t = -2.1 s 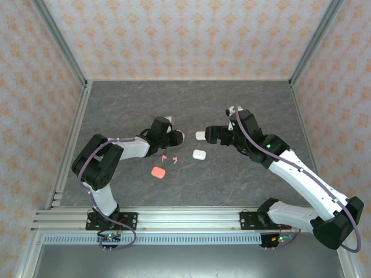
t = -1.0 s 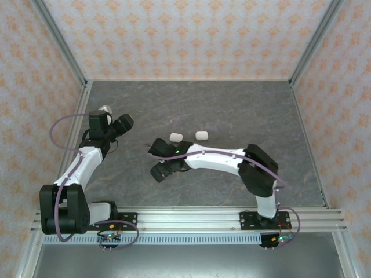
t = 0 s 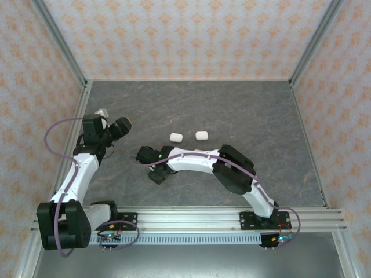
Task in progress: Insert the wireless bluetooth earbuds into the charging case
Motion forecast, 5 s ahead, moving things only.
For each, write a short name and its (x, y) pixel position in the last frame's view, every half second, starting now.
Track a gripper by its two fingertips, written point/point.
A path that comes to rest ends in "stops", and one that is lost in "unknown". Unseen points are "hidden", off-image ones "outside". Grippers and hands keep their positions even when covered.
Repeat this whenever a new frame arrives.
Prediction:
pink charging case: hidden (176, 145) (184, 133) hidden hidden (187, 131) (185, 133) (185, 134) (182, 132) (165, 125) (140, 120)
robot's left gripper: (115, 130)/(127, 122) (132, 126)/(143, 122) (164, 122)/(171, 125) (182, 132)/(187, 135) (186, 133)/(188, 134) (184, 131)/(186, 132) (184, 134)/(185, 137) (184, 135)/(185, 138) (184, 136)/(185, 139) (164, 126)/(167, 129) (139, 121)/(142, 122)
robot's right gripper: (158, 177)/(164, 170) (182, 144)/(189, 137) (186, 138)/(192, 129) (186, 138)/(191, 128) (186, 138)/(192, 127) (197, 137)/(212, 118) (193, 142)/(203, 127) (192, 132)/(201, 121) (192, 127)/(202, 116) (195, 126)/(204, 121) (167, 152)/(175, 149)

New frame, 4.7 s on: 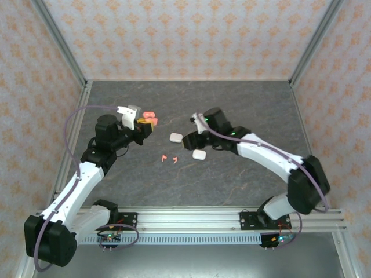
pink charging case: (150, 119) (137, 121) (136, 122) (137, 122) (154, 126) (170, 132) (173, 134) stops
pink earbud: (164, 158) (164, 158) hidden hidden (178, 125) (176, 125) (173, 127) (171, 130) (170, 133) stops
robot's left gripper: (150, 121)/(153, 123) (137, 123)/(140, 124) (137, 124)/(140, 125) (137, 124)/(140, 125) (149, 126)/(152, 127) (169, 135)/(171, 137) (172, 136)/(173, 139) stops
robot's right gripper: (184, 142)/(192, 138) (160, 153)/(167, 149) (160, 159)/(165, 156) (163, 159)/(165, 157) (175, 137)/(178, 134) (179, 123)/(182, 120) (174, 128)/(176, 125) (171, 132)/(173, 128) (173, 135)/(175, 132) (172, 137)/(175, 132) (171, 137)/(177, 127)

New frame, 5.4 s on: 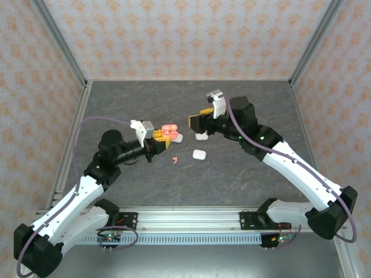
pink charging case: (170, 132) (163, 130) (161, 131) (161, 132) (161, 132) (160, 132) (159, 132) (159, 132) (159, 132) (165, 130) (173, 128)
pink earbud: (166, 133) (159, 131) (157, 133) (157, 134) (157, 134) (157, 134) (156, 134) (156, 134) (156, 134) (162, 132) (169, 129)
pink earbud: (175, 160) (175, 160) hidden hidden hidden hidden (177, 160) hidden hidden hidden (178, 122)
robot's left gripper: (168, 135)/(170, 138) (161, 133)/(163, 136) (159, 134)/(161, 137) (159, 135)/(161, 138) (159, 135)/(162, 138) (159, 135)/(161, 138) (158, 135)/(160, 139) (158, 135)/(160, 139) (158, 135)/(161, 139) (161, 131)/(163, 134) (172, 131)/(174, 133)
robot's right gripper: (189, 118)/(200, 113) (182, 148)/(192, 147) (168, 156)/(179, 154) (172, 162)/(182, 158) (177, 163)/(183, 160) (173, 160)/(182, 157) (171, 158)/(177, 156) (173, 159)/(178, 157) (175, 159)/(179, 157) (188, 128)/(192, 127) (181, 118)/(185, 116)

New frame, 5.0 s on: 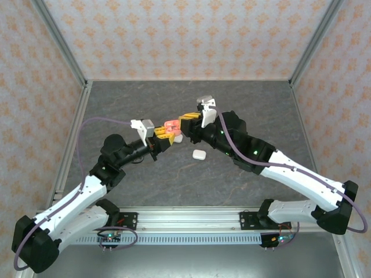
robot's right gripper: (181, 118)/(185, 116) (175, 121)/(179, 119) (177, 122)/(181, 120) (176, 123)/(181, 121) (175, 124)/(181, 122) (174, 124)/(182, 122) (175, 124)/(183, 121) (183, 116)/(199, 112) (175, 124)/(188, 120) (172, 126)/(180, 120) (180, 131)/(187, 123)

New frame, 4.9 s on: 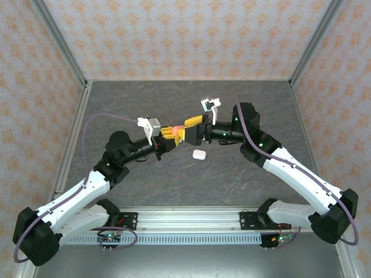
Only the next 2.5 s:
pink charging case: (179, 131) (179, 136) (174, 155) (173, 159) stops
robot's left gripper: (179, 131)/(180, 134) (176, 137)/(178, 139) (173, 156)/(176, 156) (170, 159)/(177, 158) (143, 136)/(163, 136) (106, 128)/(128, 125)
robot's right gripper: (179, 131)/(185, 123) (199, 120)/(218, 119) (209, 122)/(230, 123) (212, 123)/(233, 125) (245, 126)/(266, 133) (256, 136)/(276, 142)

